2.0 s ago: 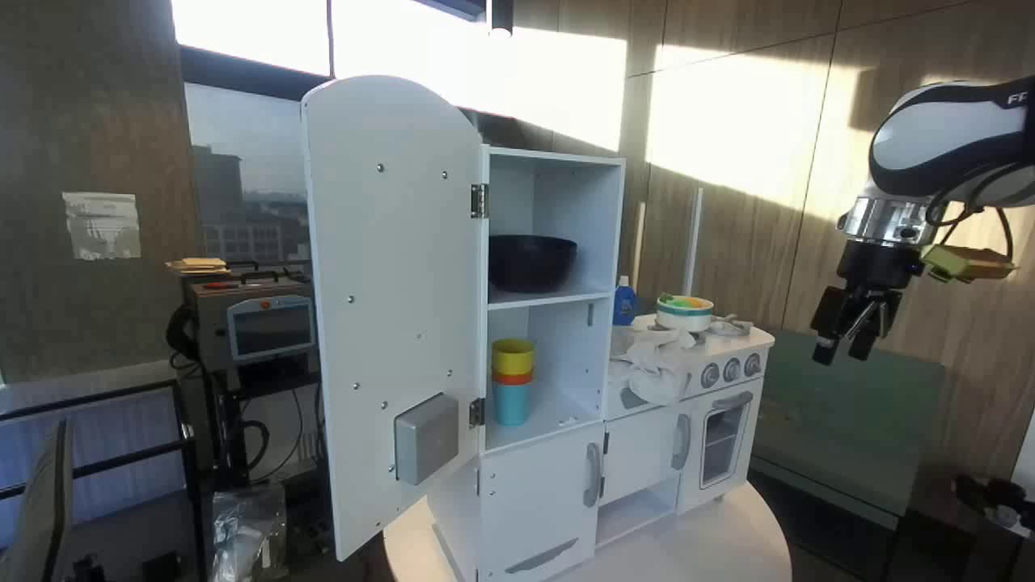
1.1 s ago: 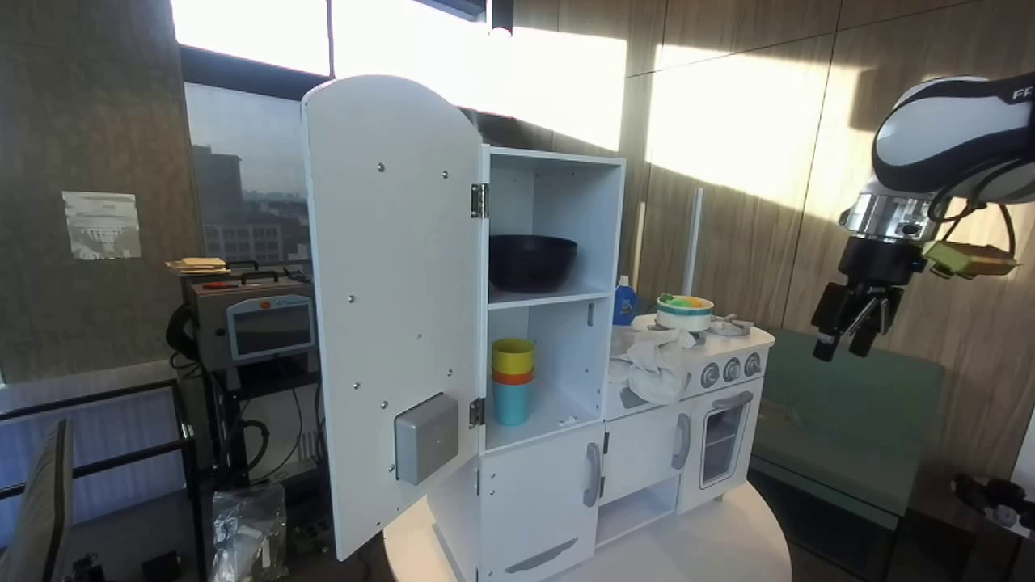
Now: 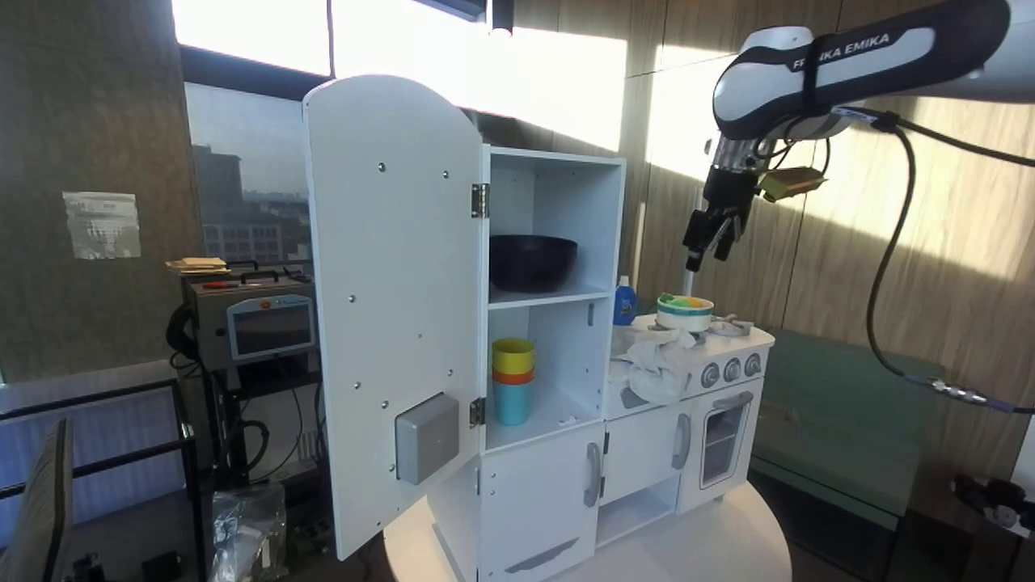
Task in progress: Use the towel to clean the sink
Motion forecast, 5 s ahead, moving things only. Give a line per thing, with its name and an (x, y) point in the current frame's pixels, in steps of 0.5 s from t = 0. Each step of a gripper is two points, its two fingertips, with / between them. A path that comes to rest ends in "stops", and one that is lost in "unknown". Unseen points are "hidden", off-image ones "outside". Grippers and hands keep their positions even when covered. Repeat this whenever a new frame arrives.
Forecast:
gripper: (720, 259)/(694, 270) (679, 280)/(658, 291) (676, 320)/(656, 329) (659, 340)/(640, 348) (666, 348)/(647, 357) (664, 352)/(654, 357) (643, 340)/(640, 342) (634, 354)/(631, 356) (615, 364)/(612, 366) (619, 345)/(616, 347) (635, 353)/(632, 354)

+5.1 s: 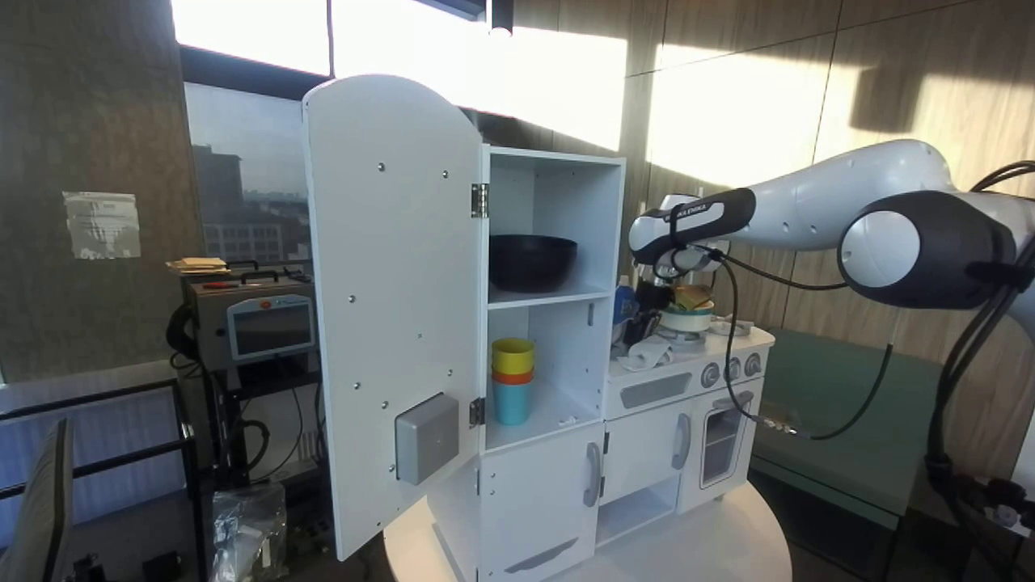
white towel: (649, 351) (646, 350) (644, 349) (643, 351) (642, 352) (644, 348) (663, 331) (693, 299) (725, 328) (729, 390) (715, 424)
gripper: (636, 355)/(633, 356) (615, 363)/(612, 365) (630, 345)/(628, 348) (643, 357)/(641, 359) (629, 361)/(627, 363) (632, 351)/(630, 353) (656, 301)/(653, 304) (690, 257)/(686, 259) (729, 287)/(725, 287) (732, 364)/(728, 365) (709, 402)/(704, 402)

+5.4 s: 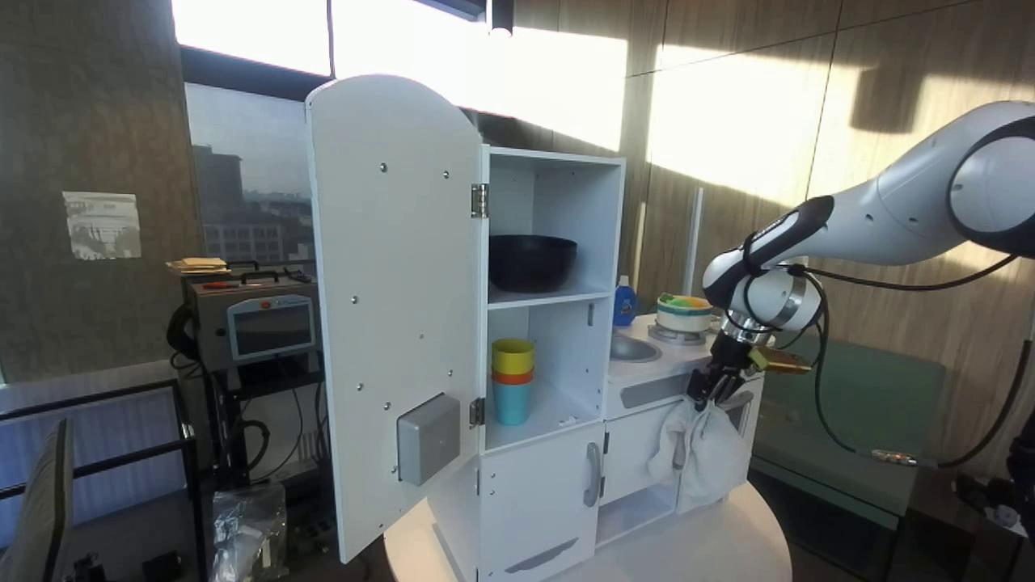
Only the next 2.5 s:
white towel: (703, 451) (707, 460) (721, 469) (709, 486) (694, 525) (680, 550)
gripper: (702, 415)/(697, 415) (707, 426)/(702, 426) (723, 437)/(717, 437) (708, 452)/(702, 451) (706, 473)/(694, 472) (755, 460)/(722, 462)

